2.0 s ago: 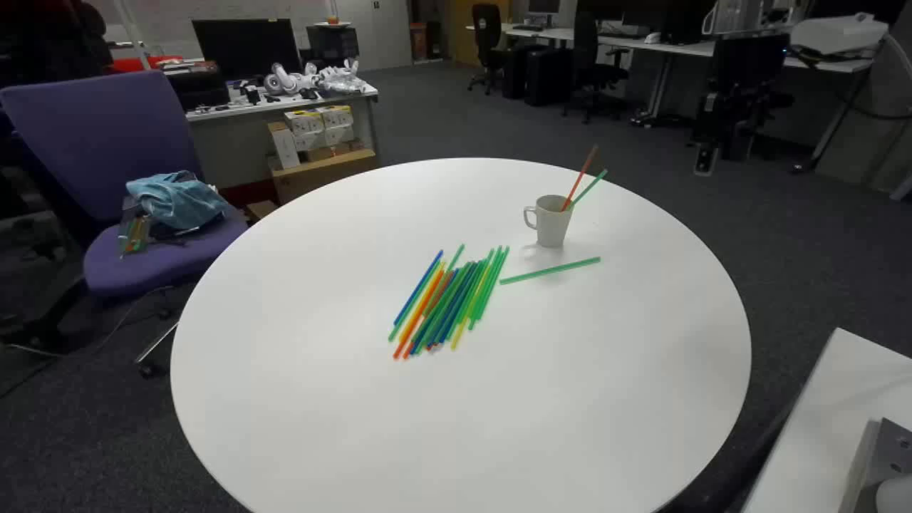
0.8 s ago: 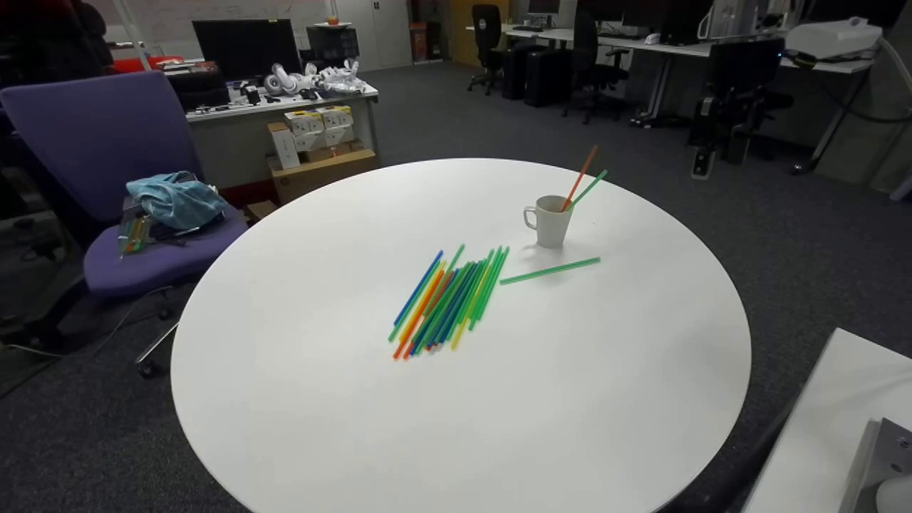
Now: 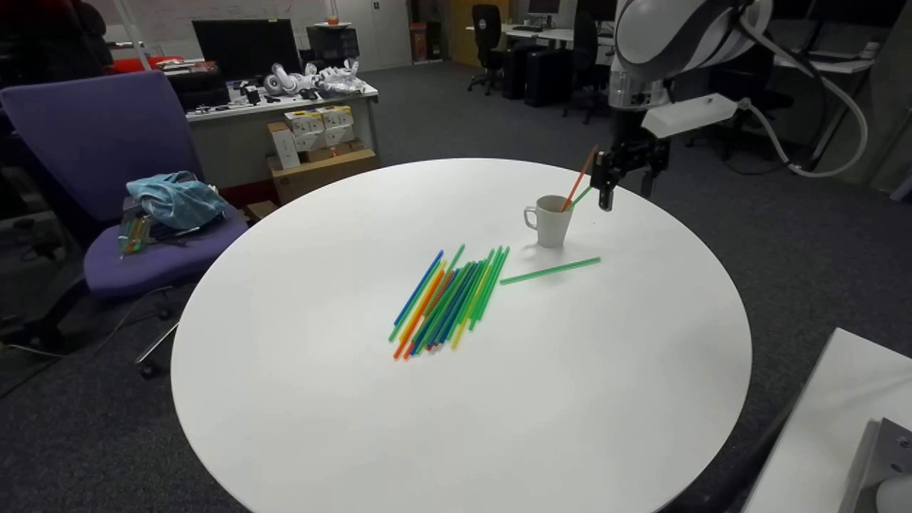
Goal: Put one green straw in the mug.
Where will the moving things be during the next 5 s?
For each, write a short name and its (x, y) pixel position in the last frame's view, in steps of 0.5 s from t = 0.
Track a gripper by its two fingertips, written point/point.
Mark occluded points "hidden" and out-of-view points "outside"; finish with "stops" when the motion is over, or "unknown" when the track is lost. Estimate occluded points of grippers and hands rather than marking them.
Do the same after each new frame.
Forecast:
gripper: (645, 196)/(608, 209) (621, 201)/(575, 205) (619, 204)/(572, 204) (616, 205)/(570, 200) (610, 217)/(568, 206) (593, 244)/(555, 230) (577, 255)/(541, 243) (569, 264)/(534, 253) (568, 270)/(535, 256) (566, 274)/(540, 258) (553, 266)/(543, 259)

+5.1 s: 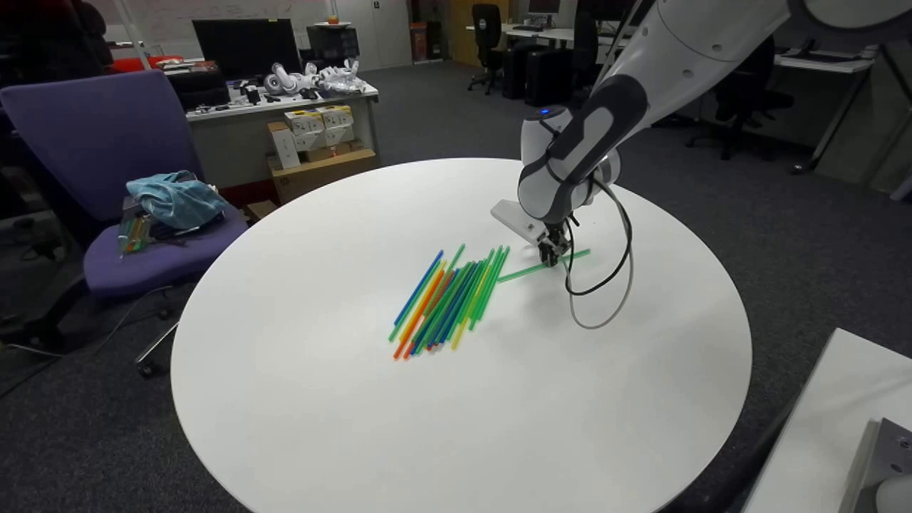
green straw: (544, 265) (543, 264) (540, 253) (541, 241) (546, 226) (552, 209) (567, 186) (580, 157) hidden hidden hidden
gripper: (552, 265)/(544, 259) (548, 261)/(548, 261) (543, 254)/(542, 254) (540, 239)/(540, 239) (544, 223)/(544, 223) (556, 204)/(556, 204) (574, 179)/(574, 179) (595, 131)/(595, 131) (598, 140)/(598, 140) (594, 153)/(593, 153) (583, 145)/(582, 145)

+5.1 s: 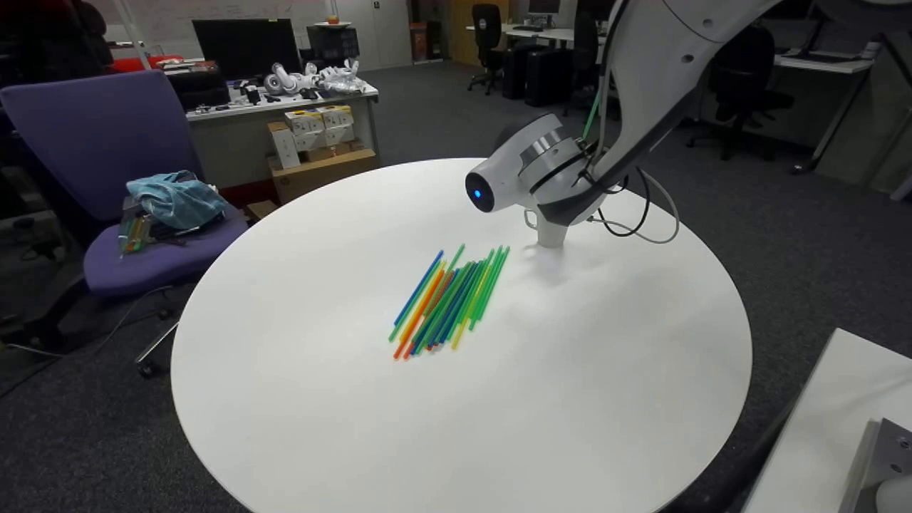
green straw: hidden hidden hidden hidden hidden hidden (534, 228) (540, 248) (548, 275) (555, 302) (565, 309)
gripper: (581, 142)/(581, 142) (573, 138)/(573, 138) (566, 162)/(566, 161) (563, 181)/(548, 177) (556, 163)/(523, 152) (547, 176)/(513, 161) (530, 218)/(493, 202) (541, 230)/(497, 217) (595, 222)/(547, 222) (583, 219)/(539, 223) (577, 227)/(533, 227)

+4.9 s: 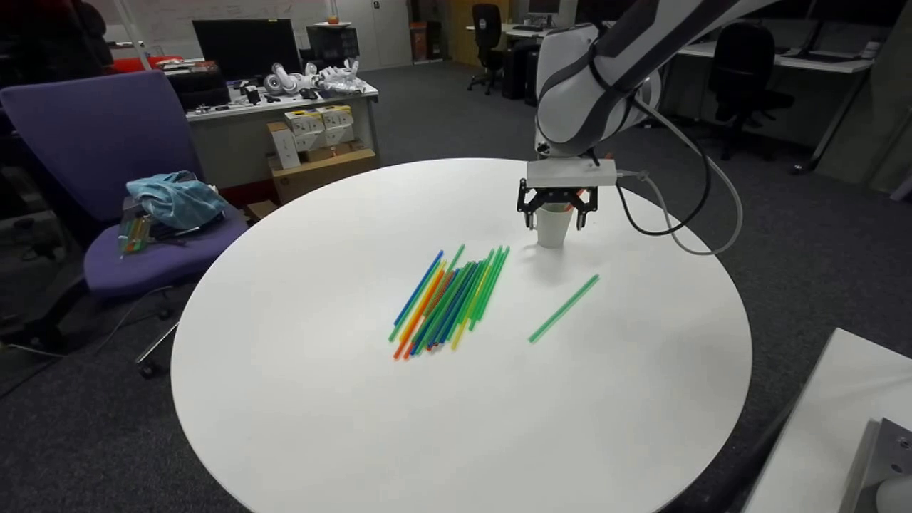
gripper: (576, 227)/(533, 228) (583, 233)/(539, 232) (589, 268)/(544, 266) (589, 275)/(546, 266) (596, 273)/(553, 262) (592, 283)/(549, 273) (588, 302)/(544, 290) (593, 315)/(550, 301) (584, 315)/(560, 306) (574, 312)/(570, 311) (571, 308)/(571, 308)

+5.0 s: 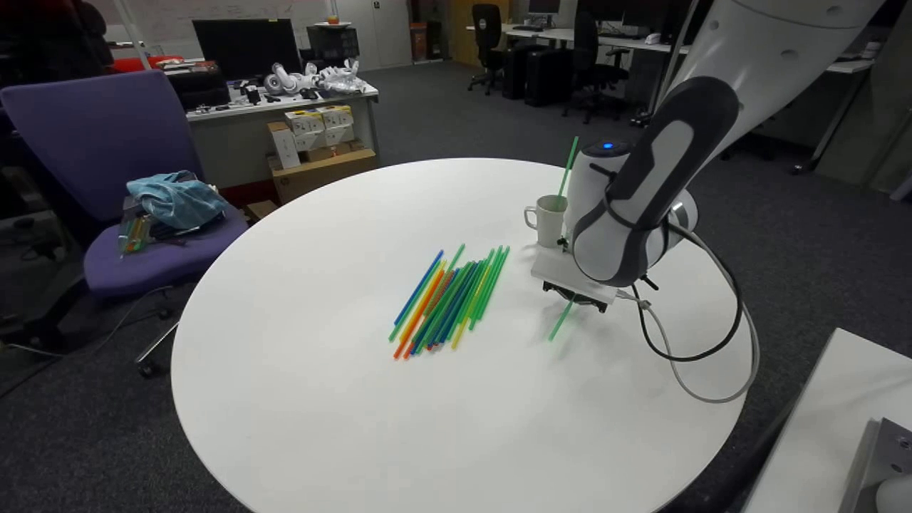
green straw: (571, 304) (566, 281) (554, 266) (540, 251) (529, 237) (524, 225) (530, 213) (544, 208) (550, 206) stops
gripper: (571, 308)/(571, 308) (565, 291)/(565, 291) (543, 279)/(543, 279) (532, 259)/(532, 259) (524, 247)/(524, 247) (511, 235)/(511, 235) (519, 227)/(519, 227) (528, 223)/(528, 223) (533, 216)/(533, 216) stops

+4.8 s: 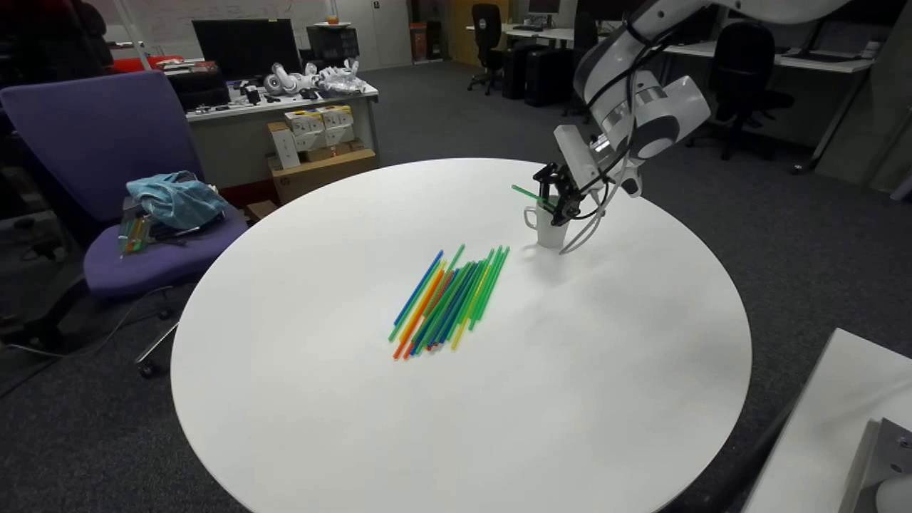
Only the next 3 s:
gripper: (535, 211)/(535, 211) (535, 208)/(535, 208) (538, 214)/(535, 204) (544, 223)/(535, 194) (544, 197)/(524, 162) (542, 204)/(506, 175) (585, 243)/(539, 233)

